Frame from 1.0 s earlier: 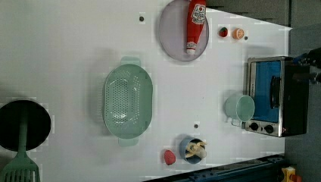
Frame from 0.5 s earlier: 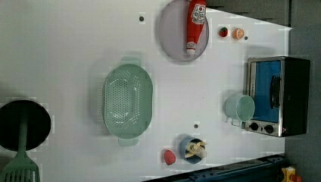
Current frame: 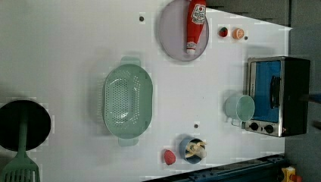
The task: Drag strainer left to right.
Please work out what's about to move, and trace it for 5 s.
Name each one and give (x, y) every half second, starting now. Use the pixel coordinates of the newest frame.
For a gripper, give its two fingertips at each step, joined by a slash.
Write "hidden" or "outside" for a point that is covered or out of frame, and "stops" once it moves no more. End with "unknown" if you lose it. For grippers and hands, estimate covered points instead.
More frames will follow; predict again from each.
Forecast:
green oval strainer: (128, 101) (128, 101) (128, 101) (128, 101) (137, 101) (145, 97) (175, 97) (192, 97) (205, 97) (215, 98) (216, 99)
black robot gripper: (313, 72)/(300, 98) (190, 99)/(198, 124) (135, 100)/(144, 125) (131, 89)/(136, 113) (136, 90)/(139, 113) (151, 85)/(154, 107) (177, 87)/(177, 108) (193, 86)/(194, 108) (207, 86)/(208, 106) (217, 89)/(219, 109) (237, 93)/(243, 113)

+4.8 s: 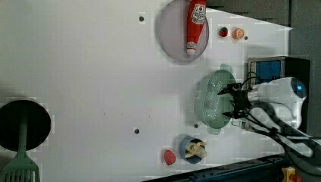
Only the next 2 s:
black robot gripper: (217, 94)/(222, 114) (267, 93)/(274, 112) (313, 92)/(319, 111) (312, 95)/(319, 114) (309, 95)/(319, 114)

